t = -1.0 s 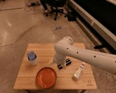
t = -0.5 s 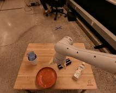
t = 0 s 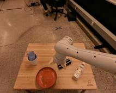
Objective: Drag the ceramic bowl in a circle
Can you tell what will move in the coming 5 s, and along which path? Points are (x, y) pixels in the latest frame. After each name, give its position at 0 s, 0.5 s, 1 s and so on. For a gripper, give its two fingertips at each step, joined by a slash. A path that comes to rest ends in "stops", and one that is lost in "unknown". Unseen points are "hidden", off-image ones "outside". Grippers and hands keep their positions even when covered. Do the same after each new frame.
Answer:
orange ceramic bowl: (46, 78) (46, 78) (46, 78) (46, 78) (46, 78) (45, 76) (43, 74) (41, 72) (46, 67) (54, 65) (58, 71)
black bar with white stripes: (65, 64) (65, 64) (65, 64) hidden hidden hidden hidden (65, 64) (65, 64) (69, 64) hidden
robot's right gripper: (64, 67)/(50, 64) (64, 67)/(50, 64) (64, 67)/(50, 64) (62, 70)/(48, 68) (63, 73)/(50, 71) (63, 75)/(50, 74) (58, 76)/(52, 75) (51, 70)/(50, 70) (54, 66)/(53, 66) (63, 66)/(63, 66) (67, 73)/(66, 73)

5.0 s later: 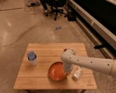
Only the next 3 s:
orange ceramic bowl: (58, 71) (51, 77) (46, 75) (46, 69) (52, 66) (59, 68) (61, 74)
robot's right gripper: (67, 73)/(66, 73) (61, 78)/(60, 77) (55, 74)/(54, 74) (55, 67)/(54, 67) (61, 64)/(60, 64) (69, 69)/(68, 69) (70, 78)/(69, 78)

